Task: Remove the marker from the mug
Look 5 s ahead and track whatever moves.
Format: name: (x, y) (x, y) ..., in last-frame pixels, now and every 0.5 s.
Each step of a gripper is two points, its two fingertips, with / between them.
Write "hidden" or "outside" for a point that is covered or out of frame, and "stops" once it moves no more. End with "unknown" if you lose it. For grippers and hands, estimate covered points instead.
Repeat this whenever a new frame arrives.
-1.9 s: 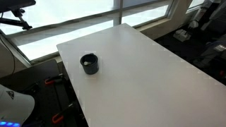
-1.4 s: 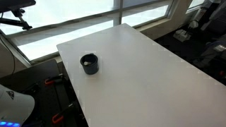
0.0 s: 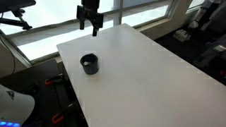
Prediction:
gripper: (94, 36)/(83, 30) (95, 42)/(84, 36) (99, 47)/(87, 43) (91, 50)/(80, 45) (88, 56)/(78, 49) (88, 61)/(78, 55) (92, 61)/(81, 57) (93, 62)/(86, 59) (90, 62)/(87, 61) (89, 62)/(88, 61) (92, 63)/(85, 60)

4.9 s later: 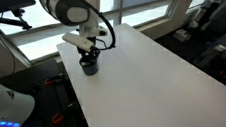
red-capped marker: (88, 65) (89, 66) (89, 66) (90, 66) (90, 66) (90, 66) (90, 66) (90, 66) (90, 66) (89, 65) (90, 58)
gripper: (92, 63)/(85, 60) (94, 63)/(82, 57) (93, 63)/(84, 59) (93, 62)/(84, 58) (93, 60)/(84, 55) (91, 59)/(85, 57) (90, 61)/(84, 58) (90, 65)/(84, 61) (89, 66)/(86, 64) (89, 66)/(86, 64) (86, 59)/(84, 57)

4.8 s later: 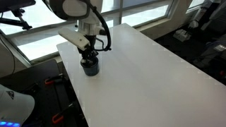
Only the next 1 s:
red-capped marker: (89, 63) (91, 51) (99, 58)
gripper: (88, 63)/(85, 61) (87, 50)/(85, 48) (96, 57)/(94, 55)

